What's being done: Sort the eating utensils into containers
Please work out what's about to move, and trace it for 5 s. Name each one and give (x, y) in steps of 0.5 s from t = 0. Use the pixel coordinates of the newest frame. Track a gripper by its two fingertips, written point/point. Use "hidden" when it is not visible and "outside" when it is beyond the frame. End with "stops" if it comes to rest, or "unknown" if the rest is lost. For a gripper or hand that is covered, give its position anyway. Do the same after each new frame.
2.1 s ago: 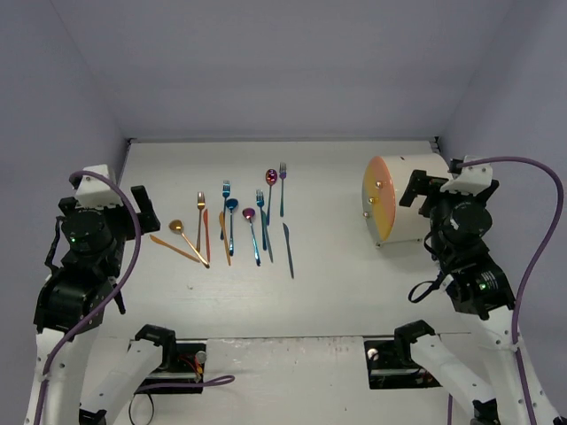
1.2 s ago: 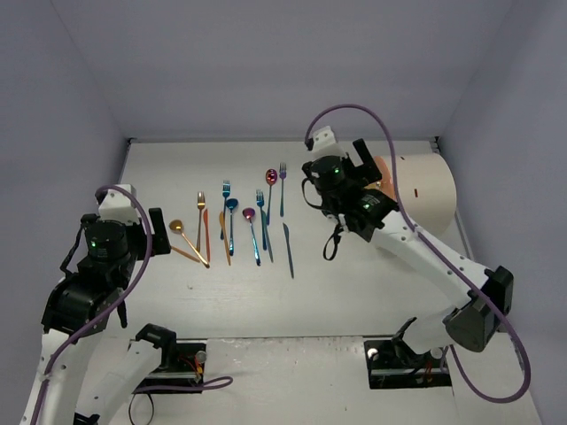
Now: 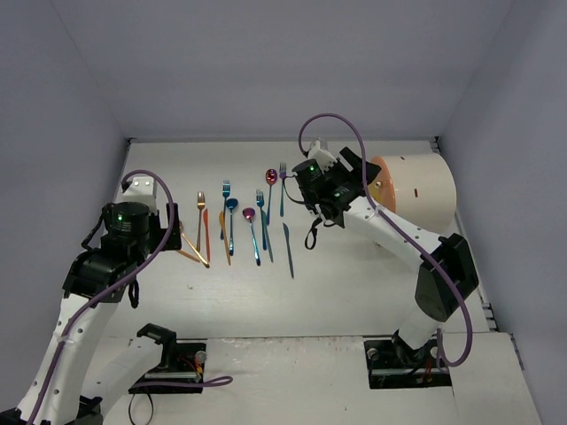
orange drawer with gold knob: (386, 188) (386, 188) (386, 188) (386, 188) (383, 188) (370, 189) stops
robot's left gripper: (132, 231)/(173, 230) (133, 232)/(173, 231) (134, 231)/(175, 231) (134, 231)/(175, 231) (134, 231)/(174, 231) (137, 231)/(177, 232) (141, 228)/(180, 230) (145, 220)/(184, 222) (151, 219)/(189, 221) stops
robot's right gripper: (363, 180)/(379, 168) (367, 187)/(378, 177) (371, 189)/(379, 181) (376, 186)/(383, 180) (374, 186)/(378, 182) (342, 192)/(349, 185) (319, 183)/(343, 167) (331, 169)/(368, 164) (319, 183)/(353, 181) (313, 183)/(345, 181) (313, 179)/(344, 177)

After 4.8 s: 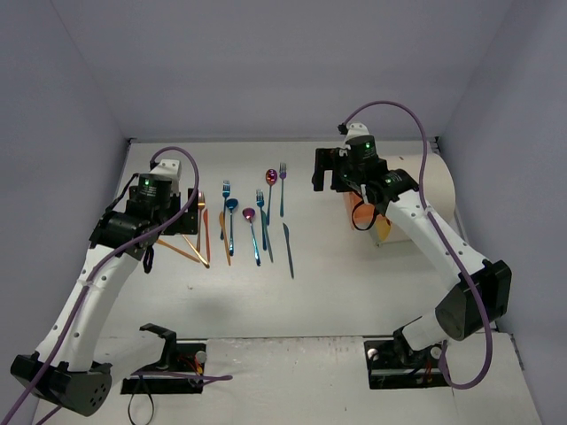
dark blue plastic knife: (289, 250) (289, 250) (289, 250) (289, 250) (289, 250) (289, 249) (288, 245) (310, 174) (362, 158) (368, 174) (365, 187)
robot's right gripper: (313, 180)/(345, 178) (315, 175)/(347, 173) (301, 171)/(337, 162) (275, 215)/(304, 209) (281, 252)/(299, 250) (285, 259)/(293, 258) (289, 256)/(291, 256) (294, 179)/(297, 179) (367, 166)/(370, 167) (364, 186)/(367, 187) (361, 190)/(371, 193)

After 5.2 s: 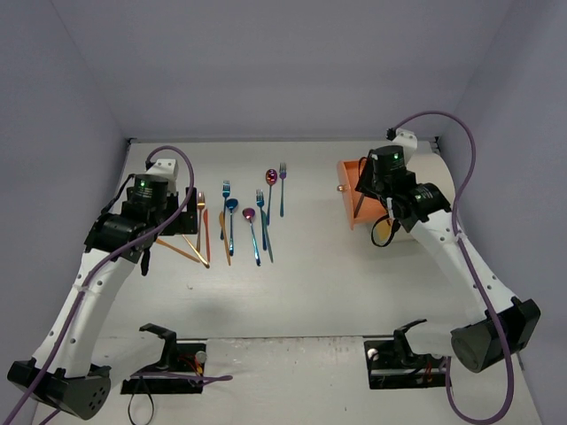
teal plastic knife: (268, 236) (268, 236) (268, 236) (269, 235) (272, 233) (279, 232) (284, 225) (323, 186) (378, 168) (373, 187) (372, 191)
robot's left gripper: (153, 220)/(192, 220) (149, 219)/(188, 219) (141, 224)/(181, 222) (140, 228)/(180, 227) (139, 229)/(180, 228) (139, 229)/(179, 228) (141, 228)/(181, 227) (141, 226)/(181, 225) (145, 226)/(184, 225) (152, 227)/(190, 225) (173, 232)/(207, 227)
robot's right gripper: (362, 180)/(374, 183) (294, 179)/(310, 177) (265, 235)/(276, 232) (267, 253)/(277, 249) (273, 240)/(281, 239) (279, 238)/(281, 237) (286, 246)/(288, 245) (340, 156)/(343, 156) (369, 183)/(372, 184) (362, 185)/(375, 190) (364, 168)/(382, 173)

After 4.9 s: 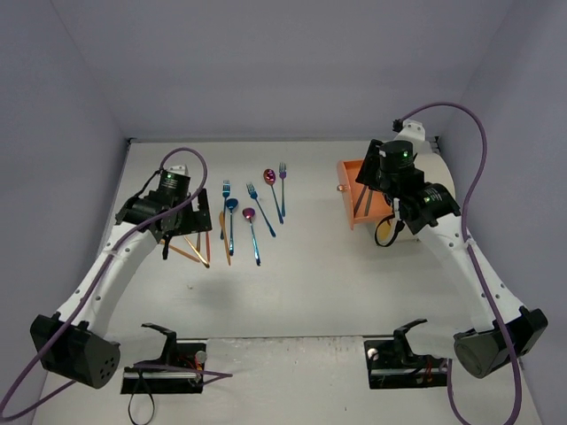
red-orange plastic knife: (206, 234) (206, 234) (207, 232) (211, 223) (234, 160) (256, 164) (260, 166) (264, 168) (290, 169) (366, 164) (371, 184)
robot's left gripper: (169, 231)/(204, 226) (201, 239)/(213, 237) (204, 238)/(210, 237) (210, 224)/(213, 223) (236, 164)/(238, 162) (257, 169)/(259, 167) (261, 171)/(262, 169) (262, 172)/(264, 171) (215, 188)/(237, 180) (182, 213)/(208, 208) (189, 217)/(214, 213)
robot's right gripper: (364, 168)/(382, 173) (363, 173)/(382, 177) (360, 179)/(380, 182) (345, 181)/(369, 182) (268, 190)/(290, 183) (250, 189)/(267, 183) (257, 185)/(269, 180) (264, 182)/(267, 182) (296, 178)/(299, 178) (366, 175)/(369, 176) (364, 191)/(368, 193)

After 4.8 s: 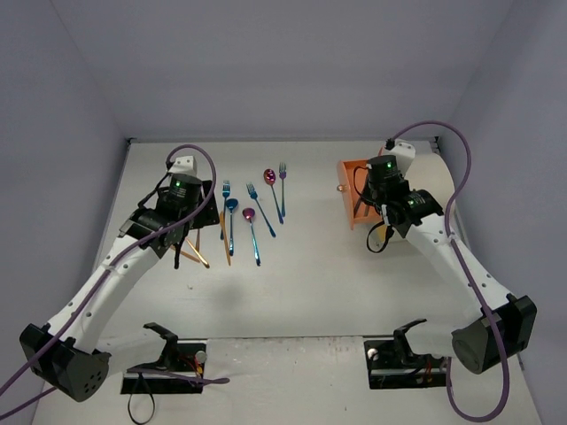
red-orange plastic knife: (372, 180) (369, 191) stops
light orange plastic knife: (225, 237) (225, 237) (225, 237) (225, 237) (225, 237) (224, 239) (234, 203) (245, 180) (253, 180) (262, 180) (301, 173)
robot's left gripper: (186, 215)/(211, 211) (193, 219)/(218, 216) (213, 231)/(232, 229) (214, 234)/(224, 231) (222, 241)/(228, 239) (223, 241)/(226, 240) (223, 199)/(226, 197) (250, 186)/(252, 184) (255, 184)/(257, 182) (258, 185)/(260, 183) (234, 196)/(251, 184)
robot's right gripper: (370, 190)/(373, 191) (360, 189)/(373, 193) (369, 168)/(385, 171) (373, 170)/(391, 173) (374, 171)/(392, 174) (373, 173)/(391, 175) (324, 173)/(348, 167) (258, 200)/(277, 190) (255, 197)/(269, 191) (262, 194)/(265, 193) (290, 185)/(293, 185)

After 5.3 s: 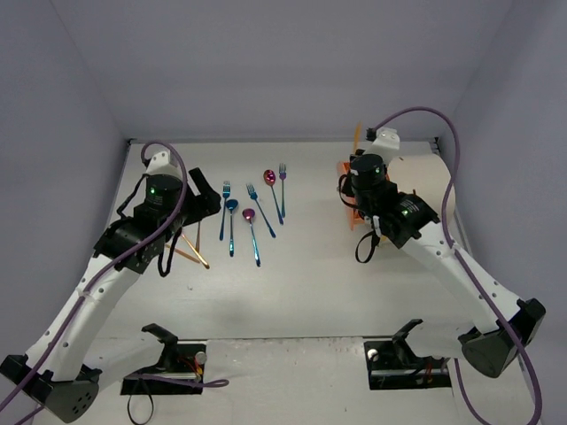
light orange plastic knife: (353, 161) (363, 177) (369, 188) (366, 191) stops
light orange plastic knife: (174, 248) (174, 248) (174, 248) (174, 248) (174, 248) (174, 247) (172, 230) (171, 214) (174, 196) (244, 170) (259, 161)
robot's left gripper: (192, 205)/(218, 196) (186, 223)/(217, 218) (189, 225)/(219, 221) (183, 224)/(213, 219) (170, 225)/(200, 218) (162, 253)/(187, 239) (168, 258)/(182, 246) (173, 253)/(175, 252) (176, 197)/(178, 195) (244, 175)/(246, 174) (259, 169)/(261, 167)
robot's right gripper: (350, 172)/(353, 173) (363, 190)/(366, 191) (358, 187)/(370, 191) (333, 176)/(352, 175) (318, 178)/(337, 174) (312, 181)/(330, 177) (322, 189)/(341, 184) (322, 190)/(341, 186) (297, 189)/(315, 181) (263, 194)/(279, 186) (258, 189)/(268, 185)

